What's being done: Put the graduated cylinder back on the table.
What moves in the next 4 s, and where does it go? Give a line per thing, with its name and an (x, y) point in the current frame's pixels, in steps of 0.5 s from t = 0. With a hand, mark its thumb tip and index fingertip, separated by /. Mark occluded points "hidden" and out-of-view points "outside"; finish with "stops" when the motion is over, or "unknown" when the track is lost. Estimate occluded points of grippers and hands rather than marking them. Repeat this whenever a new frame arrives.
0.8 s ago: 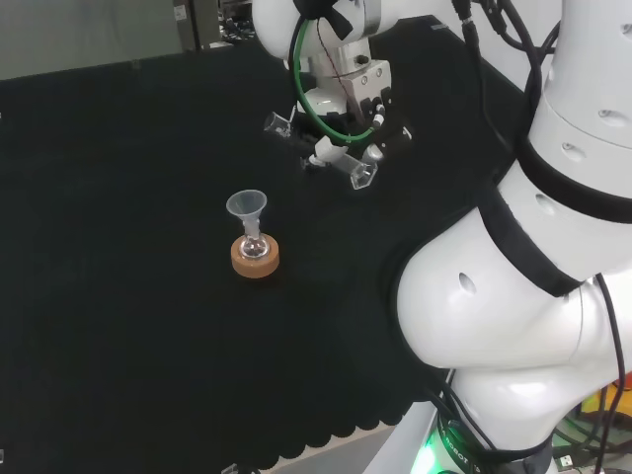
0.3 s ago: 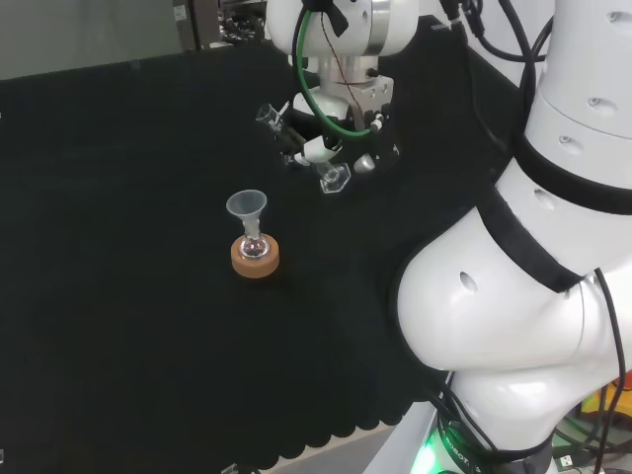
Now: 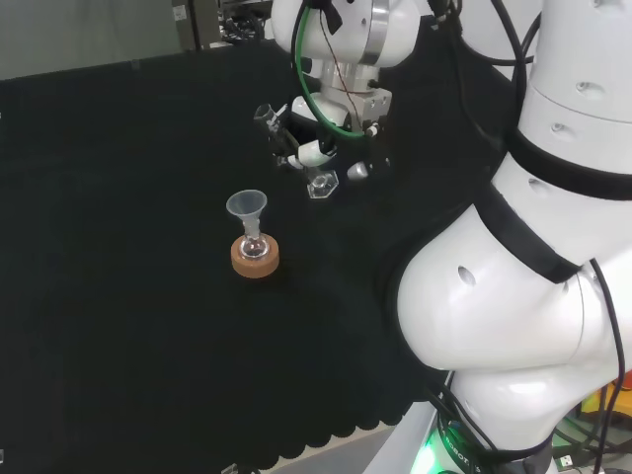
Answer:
clear graduated cylinder: (293, 150) (278, 150) stops
five-fingered robot hand: (282, 160)/(274, 137) (270, 158)/(262, 140) (265, 156)/(257, 141) (265, 157)/(258, 142) (265, 158)/(258, 144) (266, 160)/(259, 144) (263, 158)/(251, 141) (264, 155)/(255, 123) (269, 142)/(260, 104)

